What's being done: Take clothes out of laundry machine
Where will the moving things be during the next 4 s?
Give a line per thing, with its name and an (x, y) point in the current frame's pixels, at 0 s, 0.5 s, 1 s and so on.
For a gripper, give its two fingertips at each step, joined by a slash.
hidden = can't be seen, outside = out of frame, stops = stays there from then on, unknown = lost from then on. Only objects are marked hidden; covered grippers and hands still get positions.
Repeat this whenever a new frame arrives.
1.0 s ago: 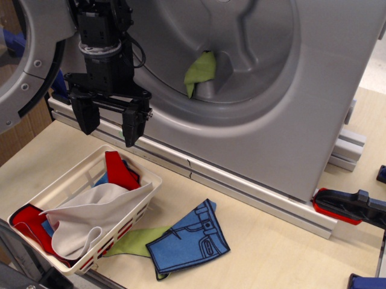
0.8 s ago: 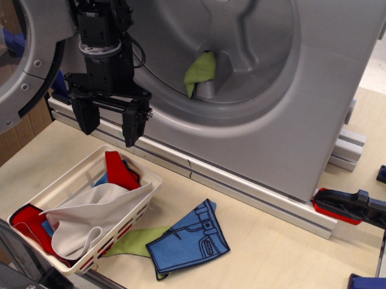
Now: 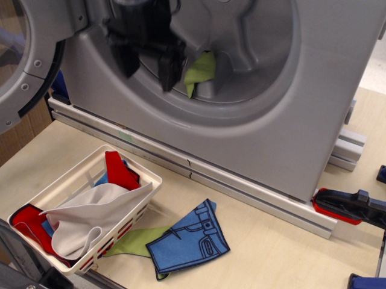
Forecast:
small green cloth: (201, 71) (202, 72) (205, 73) (207, 74) (198, 77) (150, 106) (115, 189) (87, 206) (80, 216)
black robot gripper: (129, 76)/(167, 91) (156, 61)/(191, 75) (182, 64)/(213, 76) (195, 69)/(212, 75) (193, 73)/(201, 76) (143, 101)/(153, 105) (107, 181)/(117, 184) (79, 197)/(91, 200) (73, 209)/(86, 210)

